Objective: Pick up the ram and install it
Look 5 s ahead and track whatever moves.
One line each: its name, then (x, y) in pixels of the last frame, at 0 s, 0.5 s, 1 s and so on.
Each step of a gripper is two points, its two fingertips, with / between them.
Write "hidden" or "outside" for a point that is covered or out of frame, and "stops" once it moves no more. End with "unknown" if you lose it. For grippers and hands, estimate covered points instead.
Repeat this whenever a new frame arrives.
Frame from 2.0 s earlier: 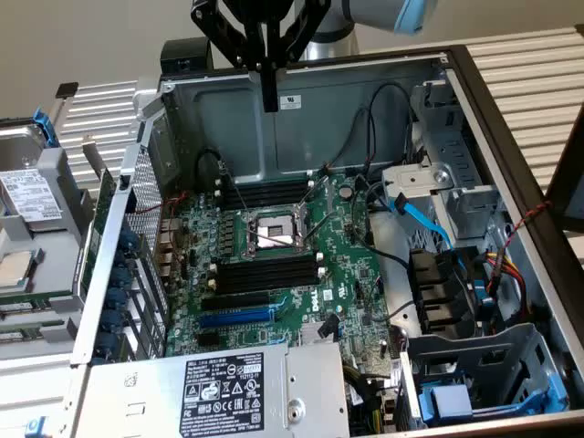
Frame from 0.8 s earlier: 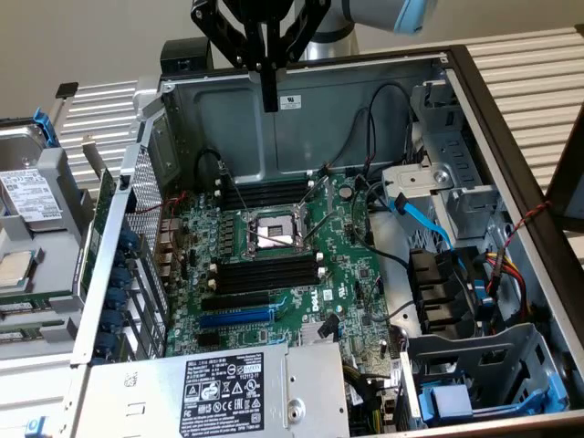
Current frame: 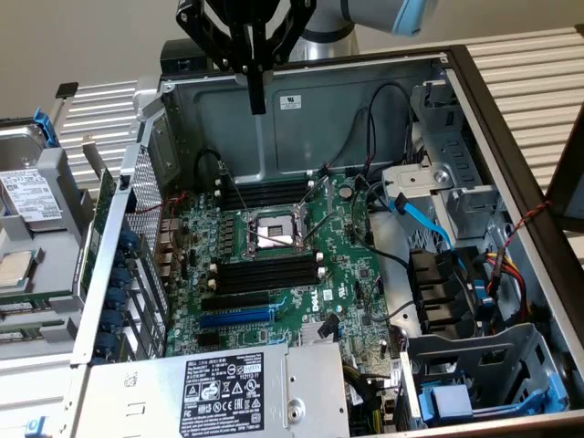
black robot gripper: (255, 114)/(262, 113) (238, 119)/(245, 119) (220, 125)/(226, 124) (198, 131)/(204, 130) (175, 136)/(182, 135) (152, 141)/(159, 140) (128, 146)/(135, 145) (104, 151)/(111, 150) (81, 157)/(88, 156) (58, 165)/(66, 164) (37, 173)/(44, 172)

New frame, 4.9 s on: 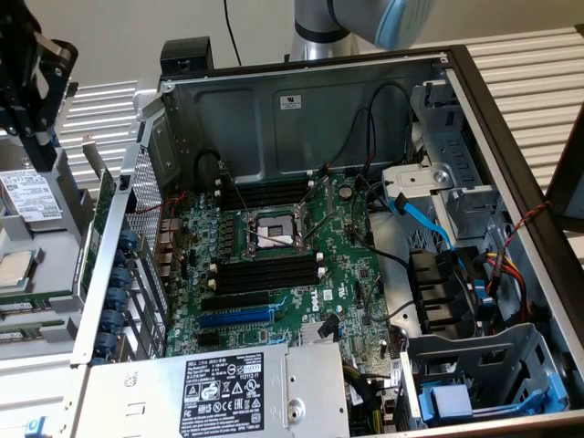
black robot gripper: (41, 172)/(48, 171) (20, 179)/(27, 178) outside outside outside outside outside outside outside outside outside

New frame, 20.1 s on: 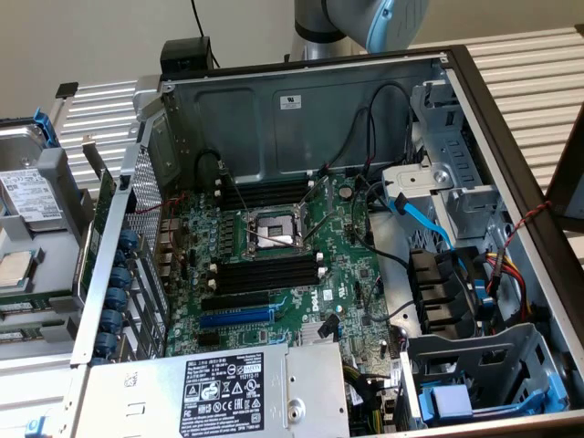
black robot gripper: outside outside outside outside outside outside (10, 281)/(3, 304) (16, 287)/(7, 311) (21, 293)/(11, 318) (24, 299)/(14, 324) (27, 305)/(18, 330)

